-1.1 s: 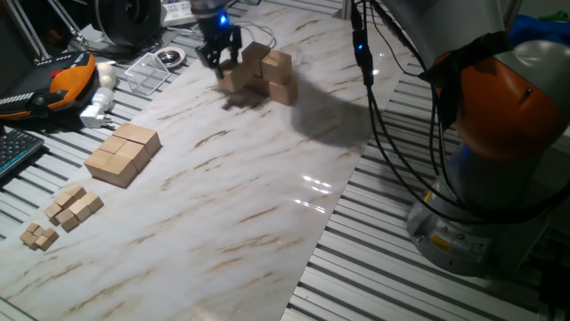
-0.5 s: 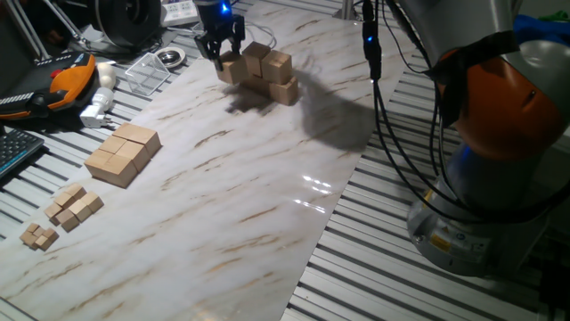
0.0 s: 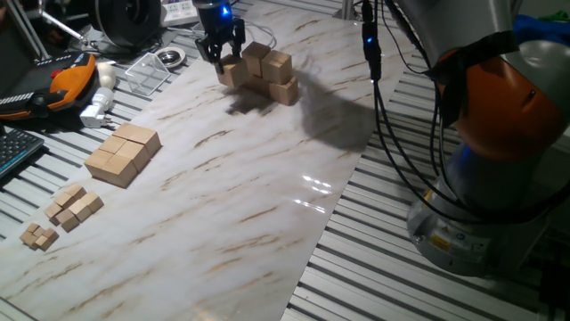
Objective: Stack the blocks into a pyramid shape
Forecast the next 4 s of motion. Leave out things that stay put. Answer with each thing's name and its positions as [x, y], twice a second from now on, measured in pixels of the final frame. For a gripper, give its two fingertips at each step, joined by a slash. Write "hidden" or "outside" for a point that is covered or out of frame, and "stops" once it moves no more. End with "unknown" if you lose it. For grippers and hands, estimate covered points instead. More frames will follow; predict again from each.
wooden cube block: [232, 70] [242, 60] [254, 36] [260, 33] [264, 41] stops
gripper: [221, 72]/[236, 63] [232, 60]/[246, 50] [244, 36]/[257, 26] [250, 34]/[263, 24] [253, 41]/[266, 30] [255, 45]/[266, 34] [254, 46]/[267, 35] [248, 42]/[267, 25] [237, 28]/[256, 13]

